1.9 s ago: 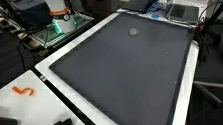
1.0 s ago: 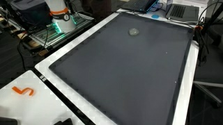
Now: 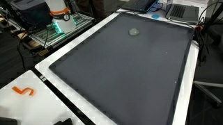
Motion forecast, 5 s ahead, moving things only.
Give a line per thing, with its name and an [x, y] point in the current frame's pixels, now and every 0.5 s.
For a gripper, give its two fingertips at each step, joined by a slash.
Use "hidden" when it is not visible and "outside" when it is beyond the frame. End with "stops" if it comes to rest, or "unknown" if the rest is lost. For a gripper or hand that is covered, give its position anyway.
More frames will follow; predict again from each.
blue plastic scoop: hidden hidden hidden hidden hidden [155, 0] [156, 1] [157, 2] [158, 3] [160, 5] [161, 7]
gripper: outside outside outside outside outside outside outside outside outside/[144, 0] [146, 2]/[145, 3] [148, 4]/[147, 5]

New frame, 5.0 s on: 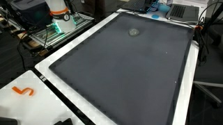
blue plastic scoop: [161, 7] [164, 9] [167, 10] [170, 12] [172, 14] [170, 14] [165, 14] [161, 15] [156, 13] [150, 12] [145, 13]
gripper: [148, 4]/[147, 5] [150, 6]/[149, 7] [152, 8]/[152, 8] [154, 11]/[154, 10] [155, 13]/[157, 10] [153, 15]/[156, 10] [148, 17]/[151, 11] [143, 18]/[145, 11] [138, 18]/[140, 11] [133, 18]/[135, 10] [129, 18]/[131, 11]

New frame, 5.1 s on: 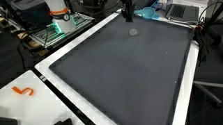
blue plastic scoop: [145, 13] [142, 13] [140, 13] [140, 13] [141, 11] [142, 9] [143, 6] [144, 1] hidden hidden hidden
gripper: [129, 18]/[130, 11] [126, 19]/[128, 12] [126, 19]/[127, 12] [125, 20]/[126, 13] [126, 18]/[127, 12] [127, 16]/[128, 10] [128, 13]/[128, 7] [127, 7]/[127, 2] outside outside outside

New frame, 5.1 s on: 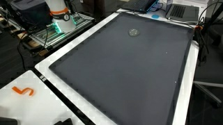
blue plastic scoop: hidden hidden hidden hidden [131, 22] [132, 24] [133, 26] [133, 28] stops
gripper: outside outside outside [124, 9]/[121, 6] [122, 21]/[119, 17] [124, 28]/[121, 24] [124, 30]/[121, 26] [123, 33]/[120, 29] [122, 34]/[119, 30] stops

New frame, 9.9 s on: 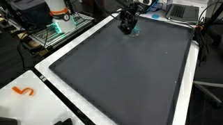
blue plastic scoop: [134, 28] [138, 21] [143, 12] [146, 10] [149, 9] [152, 9] [153, 11] [154, 14] [158, 15] [163, 16] [167, 16]
gripper: [126, 32]/[122, 28] [128, 26]/[124, 22] [134, 16]/[129, 13] [140, 9]/[136, 7] [144, 10]/[140, 8] [144, 10]/[141, 10] [143, 11]/[140, 11] [145, 14]/[142, 14] [149, 15]/[146, 15] [153, 16]/[150, 16] [157, 17]/[153, 16]

